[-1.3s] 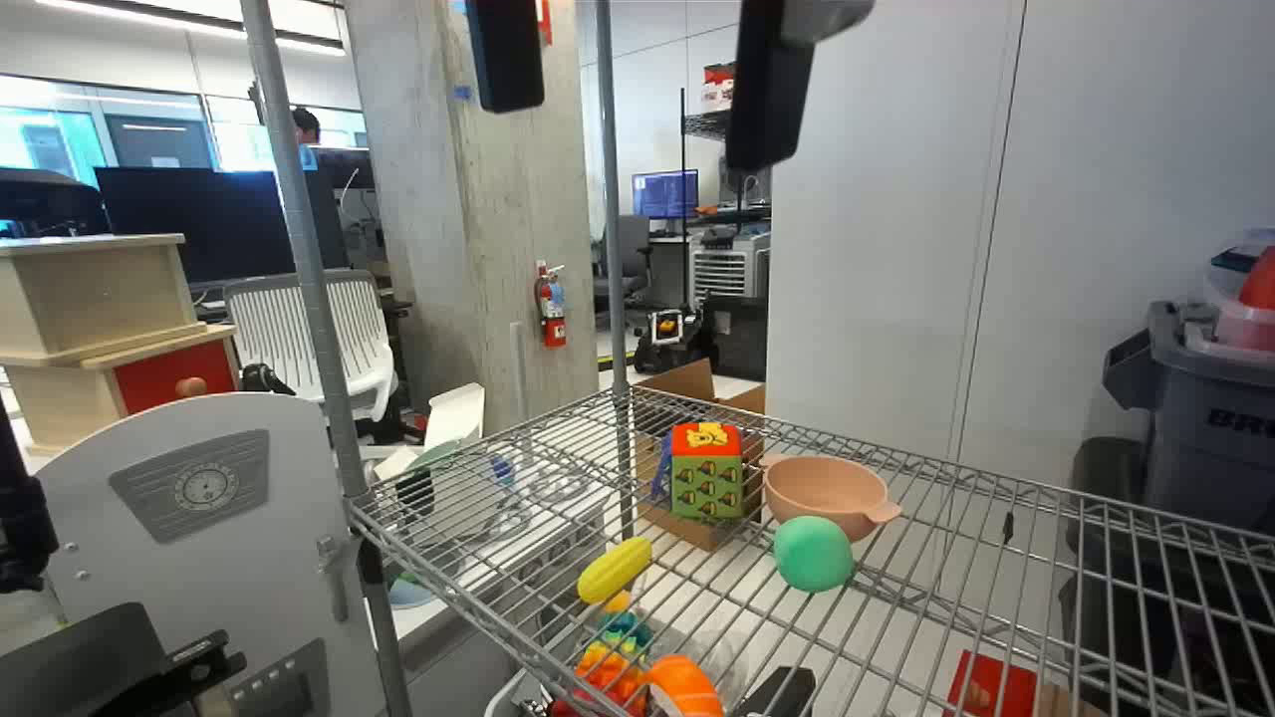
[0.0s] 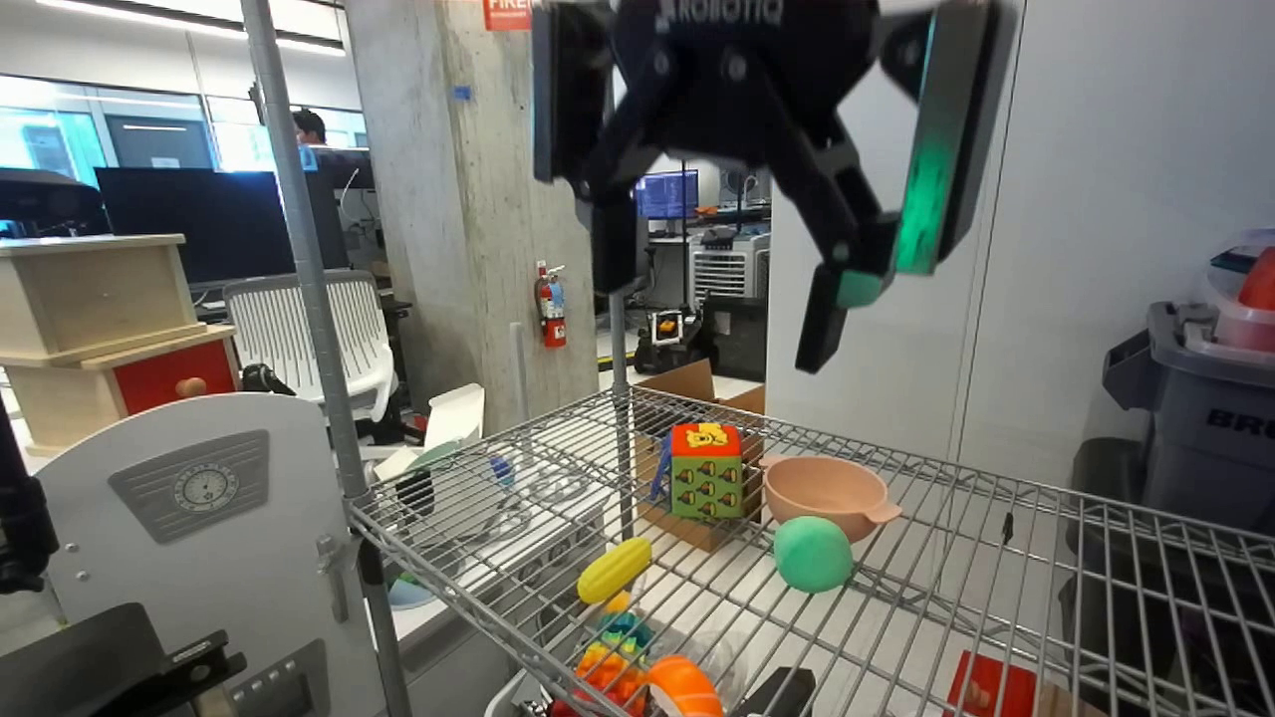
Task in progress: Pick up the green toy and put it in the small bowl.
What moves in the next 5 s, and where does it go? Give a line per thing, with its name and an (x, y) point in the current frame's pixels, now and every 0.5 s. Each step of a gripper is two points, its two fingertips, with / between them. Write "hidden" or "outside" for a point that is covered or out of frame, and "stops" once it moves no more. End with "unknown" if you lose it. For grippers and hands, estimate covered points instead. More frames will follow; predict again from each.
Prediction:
green toy ball: (813, 554) (813, 554) (813, 554) (814, 551) (827, 513) (840, 476) (819, 434) (793, 411) (796, 409) (806, 417) (807, 463)
gripper: (810, 355)/(623, 290) (818, 481)/(696, 435) (871, 557)/(766, 518) (856, 574)/(773, 542) (829, 556)/(794, 543) (851, 523)/(828, 515) (841, 447)/(819, 440) (803, 432)/(783, 425) (815, 425)/(797, 417) (827, 435)/(811, 427) (847, 452)/(807, 428)

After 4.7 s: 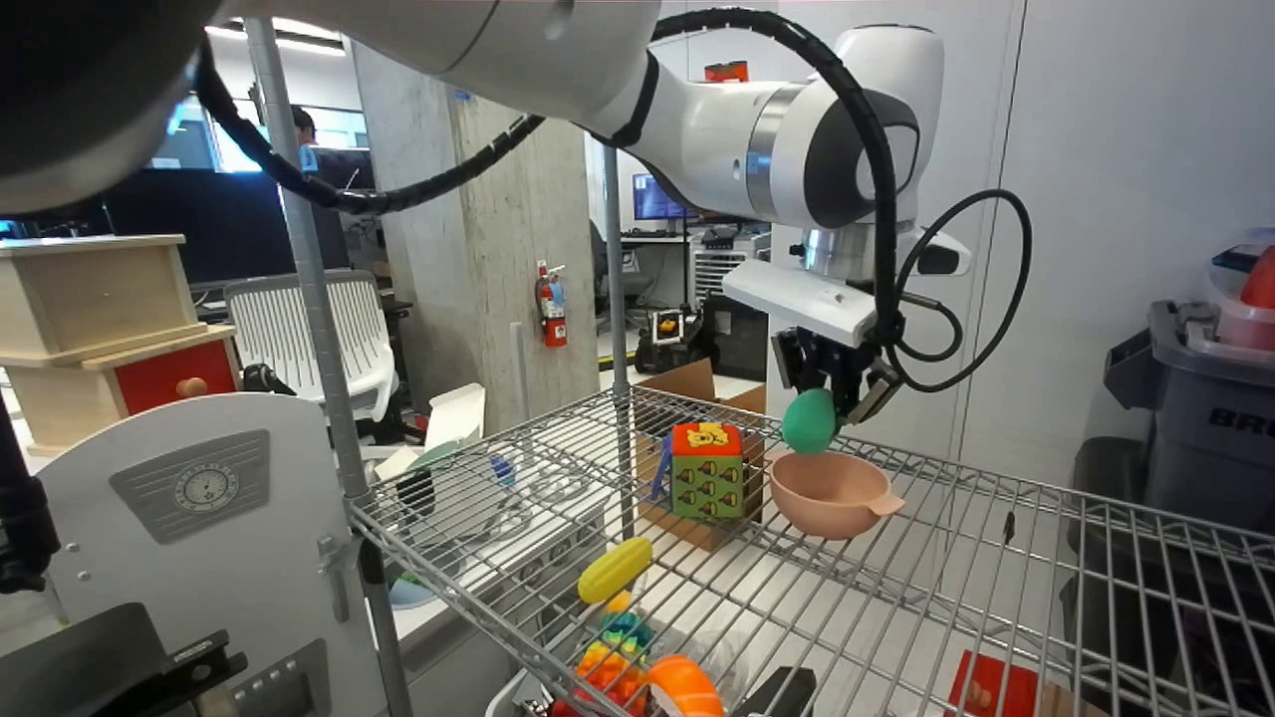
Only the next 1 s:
green toy ball: (809, 420) (809, 481) (843, 496)
gripper: (830, 439)/(814, 430) (855, 454)/(802, 423) (862, 461)/(794, 422)

